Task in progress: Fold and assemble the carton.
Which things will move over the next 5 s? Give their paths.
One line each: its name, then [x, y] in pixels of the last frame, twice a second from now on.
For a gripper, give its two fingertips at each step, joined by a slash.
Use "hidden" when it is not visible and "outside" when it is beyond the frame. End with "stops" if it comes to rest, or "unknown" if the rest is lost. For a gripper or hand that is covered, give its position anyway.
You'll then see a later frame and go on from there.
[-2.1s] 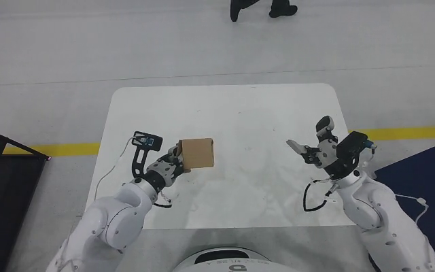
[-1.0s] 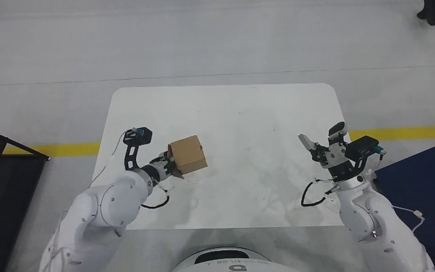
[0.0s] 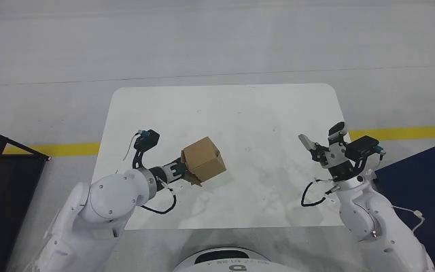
brown cardboard carton: [203, 161] [195, 161] [187, 162] [188, 165] [216, 174] [220, 169] [215, 161] stops
robot's left gripper: [191, 164]/[191, 164] [184, 168]/[184, 168] [164, 164]/[164, 164] [184, 178]/[184, 177] [213, 182]/[213, 182] [216, 175]/[216, 175] [198, 170]/[216, 145] [173, 160]/[196, 135] [173, 171]/[195, 153] [177, 173]/[199, 156] [189, 172]/[204, 159]

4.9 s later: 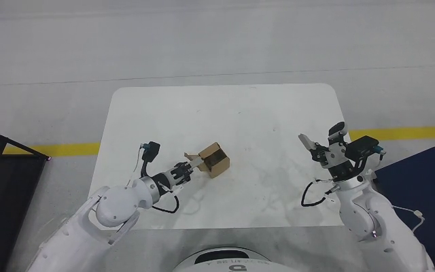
brown cardboard carton: [211, 160] [213, 162] [217, 169] [224, 178] stops
robot's left gripper: [186, 173]/[203, 159] [198, 165]/[202, 162] [205, 168]/[205, 168] [211, 178]/[211, 178] [211, 177]/[211, 177] [211, 176]/[212, 176] [212, 176]/[212, 176] [212, 177]/[212, 177] [212, 178]/[212, 178] [191, 174]/[213, 163] [137, 173]/[174, 165]
robot's right gripper: [298, 137]/[334, 121] [298, 137]/[334, 121] [284, 145]/[317, 122] [246, 195]/[261, 152] [241, 195]/[257, 153] [233, 189]/[250, 150] [231, 186]/[249, 149] [233, 174]/[256, 139] [233, 170]/[255, 138] [236, 164]/[262, 133] [253, 172]/[280, 143]

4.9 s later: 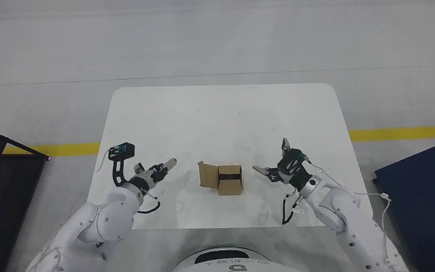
brown cardboard carton: [224, 180] [224, 180] [229, 179] [232, 182] [234, 180] [234, 178] [232, 178] [231, 178] [231, 173] [231, 168] [231, 168]
robot's left gripper: [142, 170]/[177, 160] [161, 175]/[199, 178] [180, 174]/[217, 180] [192, 174]/[229, 185] [187, 174]/[224, 180] [187, 177]/[221, 177] [197, 174]/[233, 179] [193, 175]/[228, 177] [186, 176]/[221, 176] [184, 173]/[216, 166] [182, 167]/[215, 164]
robot's right gripper: [251, 169]/[279, 140] [248, 178]/[273, 150] [242, 177]/[267, 148] [241, 176]/[265, 146] [242, 175]/[266, 144] [251, 174]/[278, 148] [240, 176]/[265, 147] [238, 176]/[262, 145] [239, 171]/[265, 140] [262, 152]/[293, 128] [260, 152]/[290, 129]

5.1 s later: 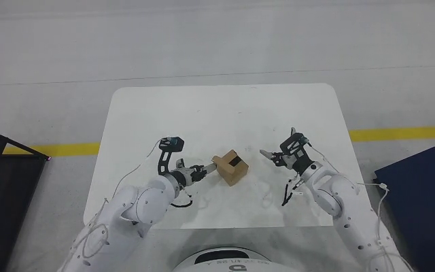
brown cardboard carton: [231, 168] [233, 167] [231, 168] [228, 169] [226, 170] [224, 171] stops
robot's left gripper: [183, 166]/[217, 166] [189, 161]/[225, 168] [193, 160]/[229, 167] [193, 162]/[228, 169] [191, 165]/[226, 171] [188, 165]/[223, 171] stops
robot's right gripper: [258, 153]/[288, 130] [241, 156]/[266, 130] [236, 160]/[259, 131] [234, 163]/[256, 133] [234, 164]/[257, 134] [234, 164]/[257, 132] [234, 169]/[255, 136] stops

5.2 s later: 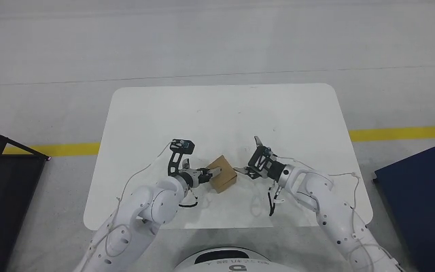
brown cardboard carton: [222, 174] [220, 174] [219, 175] [217, 176] [216, 177] [215, 177] [214, 178] stops
robot's left gripper: [187, 165]/[222, 170] [187, 164]/[222, 169] [185, 164]/[220, 169] [180, 166]/[215, 170] [179, 166]/[214, 170] [171, 169]/[207, 172] stops
robot's right gripper: [232, 171]/[253, 138] [231, 172]/[251, 138] [230, 173]/[250, 139] [228, 175]/[247, 140] [227, 177]/[246, 142] [226, 177]/[245, 142] [224, 179]/[243, 143] [222, 179]/[241, 143] [228, 168]/[251, 134] [218, 170]/[238, 134] [218, 172]/[238, 137]

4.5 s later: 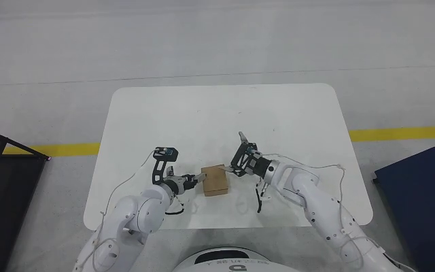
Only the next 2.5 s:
robot's left gripper: [171, 172]/[207, 175] [171, 172]/[206, 175] [171, 171]/[206, 175] [165, 165]/[202, 167] [145, 164]/[185, 162] [95, 155]/[144, 144]
robot's right gripper: [218, 170]/[238, 134] [218, 172]/[238, 137] [219, 174]/[238, 139] [235, 168]/[263, 140] [218, 180]/[242, 148] [291, 155]/[333, 136]

